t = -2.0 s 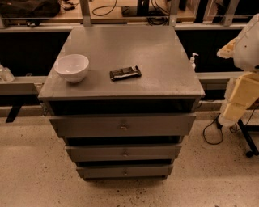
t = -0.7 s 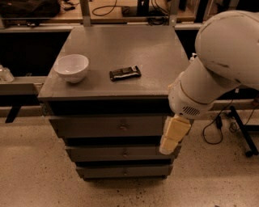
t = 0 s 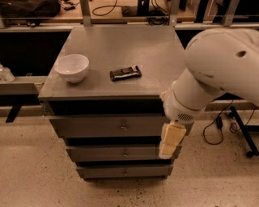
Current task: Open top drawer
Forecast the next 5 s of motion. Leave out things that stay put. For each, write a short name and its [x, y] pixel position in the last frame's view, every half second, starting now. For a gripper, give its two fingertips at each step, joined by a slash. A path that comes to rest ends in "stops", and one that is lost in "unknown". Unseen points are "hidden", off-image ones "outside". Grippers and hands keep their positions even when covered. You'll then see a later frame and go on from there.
grey top drawer: [123, 123] [123, 123] [123, 123] [123, 123] [123, 123] [123, 126] [123, 128] [123, 131] stops
robot gripper with yellow fingers: [161, 96]/[164, 156] [154, 106]/[164, 163] [146, 109]/[159, 163] [147, 108]/[157, 156] [150, 109]/[156, 149] [151, 116]/[155, 143] [152, 123]/[153, 137] [152, 125]/[155, 144] [152, 112]/[157, 153] [152, 110]/[159, 156] [151, 115]/[158, 159]

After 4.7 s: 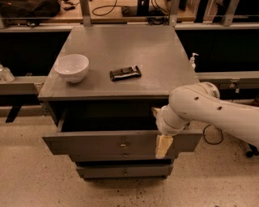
grey top drawer: [123, 131] [123, 131] [123, 134] [122, 139] [122, 144] stops
robot gripper with yellow fingers: [152, 109]/[159, 157] [150, 118]/[157, 160] [149, 130]/[156, 162] [149, 143]/[154, 164] [149, 156]/[153, 165] [149, 154]/[152, 164] [146, 138]/[156, 164] [143, 124]/[157, 155] [146, 130]/[152, 141] [147, 137]/[149, 140] [144, 147]/[146, 149]

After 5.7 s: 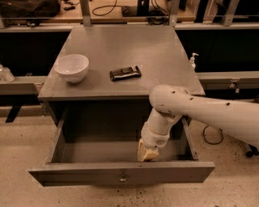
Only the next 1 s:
grey top drawer: [122, 146] [122, 150] [122, 154]
robot gripper with yellow fingers: [140, 159]/[142, 161] [141, 163]/[143, 166] [142, 167]/[144, 170]

